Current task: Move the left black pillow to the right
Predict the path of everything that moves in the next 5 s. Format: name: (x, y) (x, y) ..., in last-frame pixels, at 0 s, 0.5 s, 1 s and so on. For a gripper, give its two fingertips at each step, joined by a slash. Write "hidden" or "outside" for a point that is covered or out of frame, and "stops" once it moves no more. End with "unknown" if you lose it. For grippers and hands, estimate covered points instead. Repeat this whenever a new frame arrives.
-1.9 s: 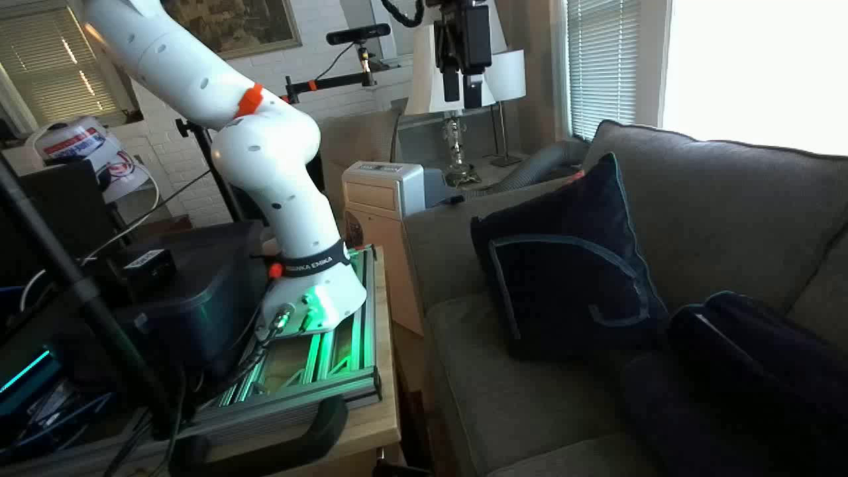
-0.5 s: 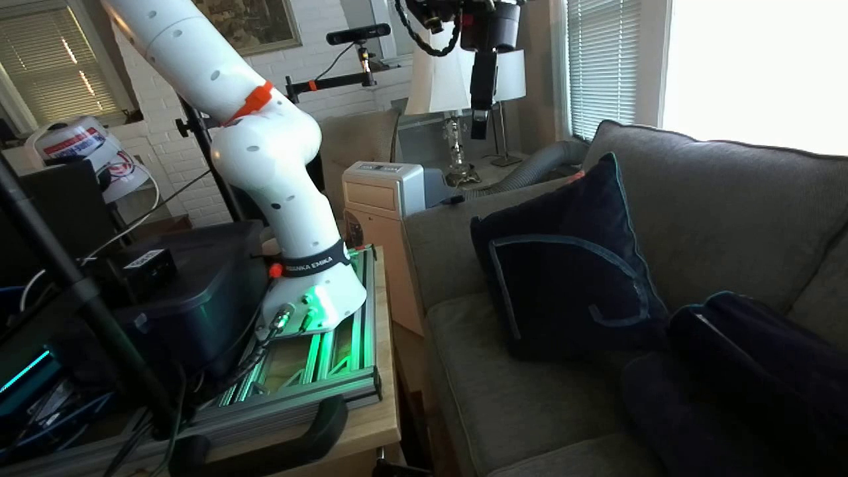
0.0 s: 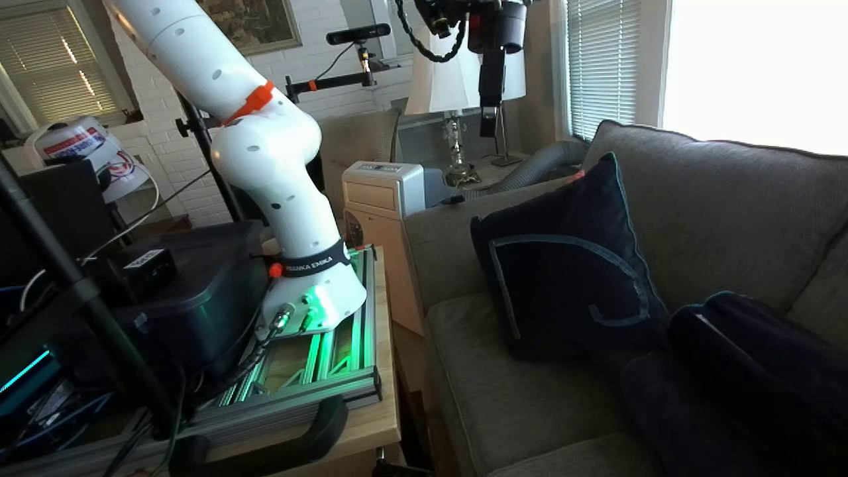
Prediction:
gripper: (489, 137)/(488, 136) (492, 146)/(497, 142) (538, 148)/(537, 133) (565, 151)/(555, 133) (569, 161)/(557, 143) (570, 165)/(567, 147) (587, 176)/(583, 156) (601, 178)/(596, 157) (609, 178)/(597, 160) (620, 175)/(602, 164) (622, 181)/(615, 177)

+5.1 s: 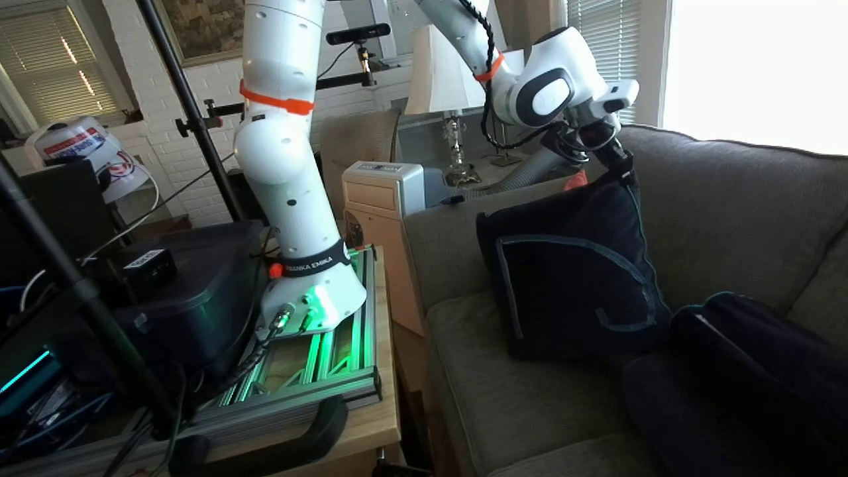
black pillow with teal piping: (576, 273) (575, 273) (559, 268) (568, 249) (565, 249) (554, 247) (562, 252) (567, 253) (579, 254) (592, 256) (602, 252)
gripper: (626, 183)/(623, 182) (630, 185)/(629, 185) (586, 176)/(586, 176) (584, 152)/(583, 152) (560, 146)/(561, 147) (562, 146)/(564, 148) (565, 148)/(568, 149) (570, 142)/(575, 143) (588, 144)/(593, 145) (602, 148)/(608, 149) (611, 140)/(617, 140)

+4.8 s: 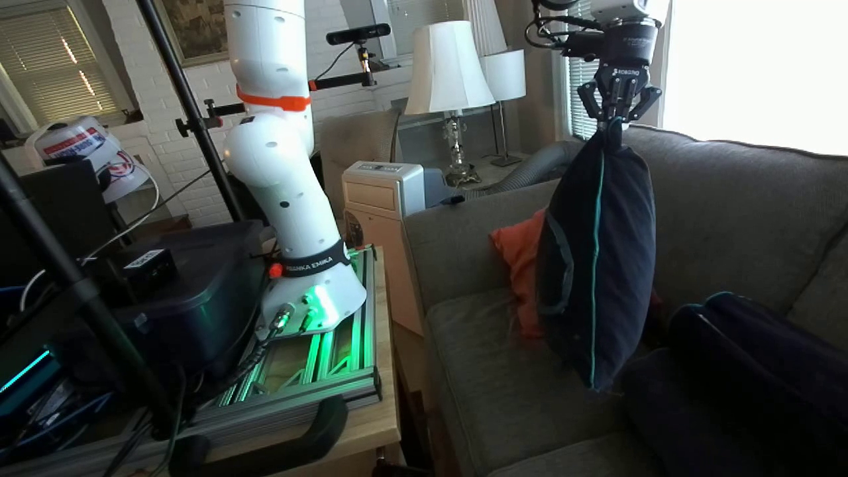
black pillow with teal piping: (596, 257) (607, 247) (605, 248) (597, 269) (583, 315) (562, 356) (519, 378) (485, 396) stops
gripper: (607, 146)/(613, 146) (615, 132)/(622, 132) (614, 135)/(621, 135) (610, 162)/(616, 162) (608, 182)/(626, 184) (595, 183)/(645, 191) (586, 187)/(640, 197) (561, 201)/(610, 216) (538, 204)/(582, 221) (526, 217)/(569, 230) (524, 245)/(563, 247)

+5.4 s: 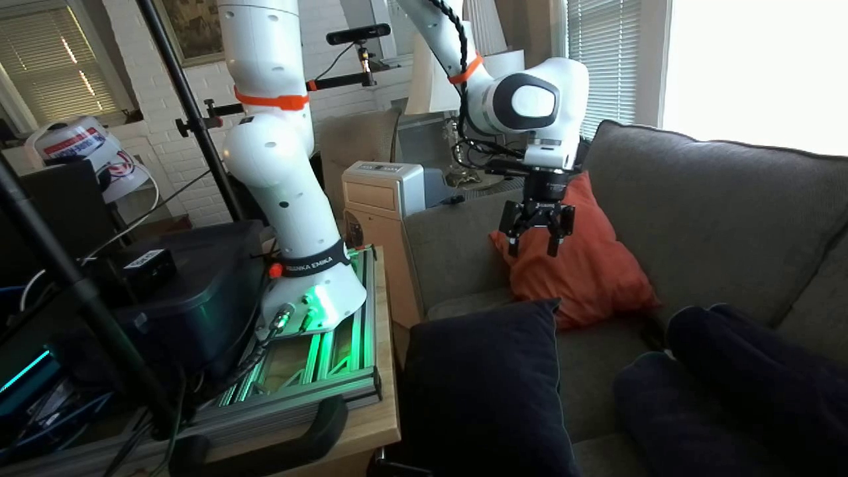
gripper: (514, 256)/(550, 256) (510, 263)/(547, 264) (517, 282)/(553, 277) (516, 291)/(546, 281) (516, 300)/(538, 287) (520, 302)/(540, 288) (534, 299)/(544, 280) (546, 305)/(544, 283) (554, 308)/(542, 287) (550, 313)/(540, 299) (560, 312)/(559, 309)

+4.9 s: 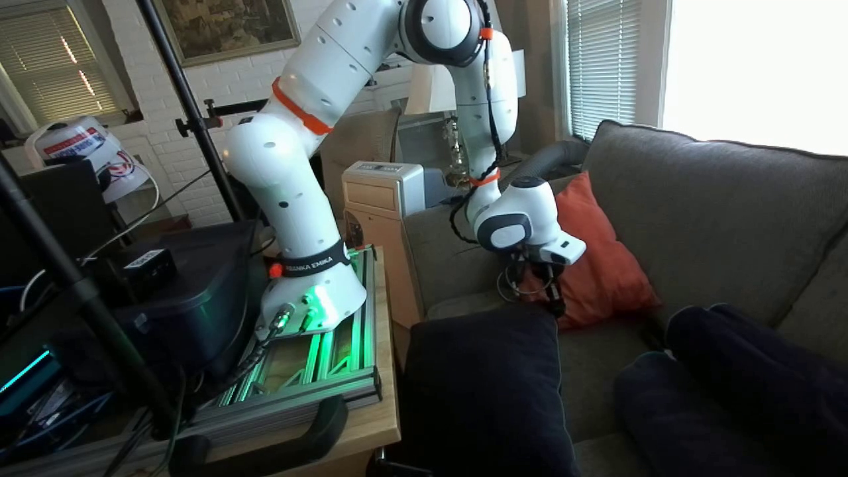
black pillow with teal piping: (485, 396) (488, 393) (496, 384) (530, 372) (565, 359) (596, 348) (619, 339) (632, 335) (635, 334) (635, 334) (637, 344)
gripper: (558, 312)/(556, 306) (563, 307)/(563, 304) (584, 295)/(585, 292) (624, 268)/(625, 265) (661, 248)/(662, 245) (681, 231)/(683, 228) (697, 209)/(701, 206) (702, 199)/(706, 195) (707, 186)/(713, 182) (689, 197)/(695, 193) (685, 217)/(691, 213)

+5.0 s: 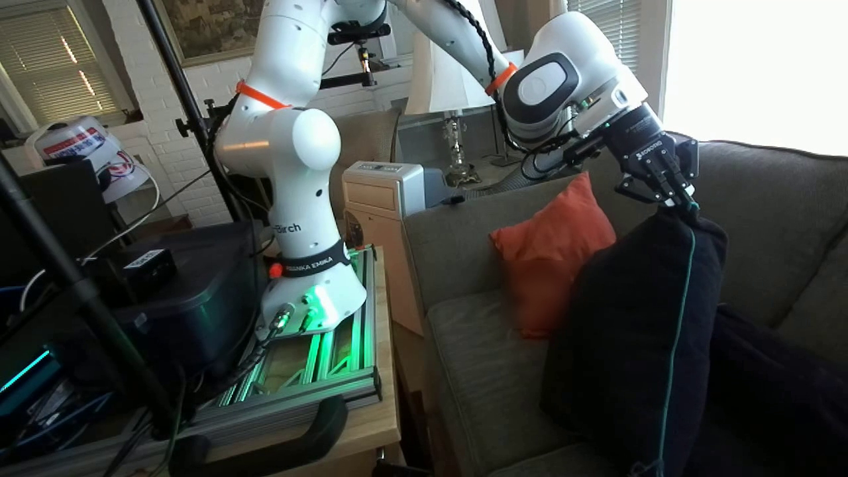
black pillow with teal piping: (637, 344) (646, 352) (653, 359) (653, 357) (651, 353) (650, 349) stops
gripper: (685, 217)/(691, 213) (699, 251)/(704, 247) (714, 292)/(728, 285) (724, 279)/(760, 249) (729, 255)/(771, 217) (734, 227)/(773, 186) (725, 218)/(763, 180) (700, 191)/(727, 159) (663, 183)/(673, 157) (628, 178)/(620, 158) (592, 189)/(572, 173)

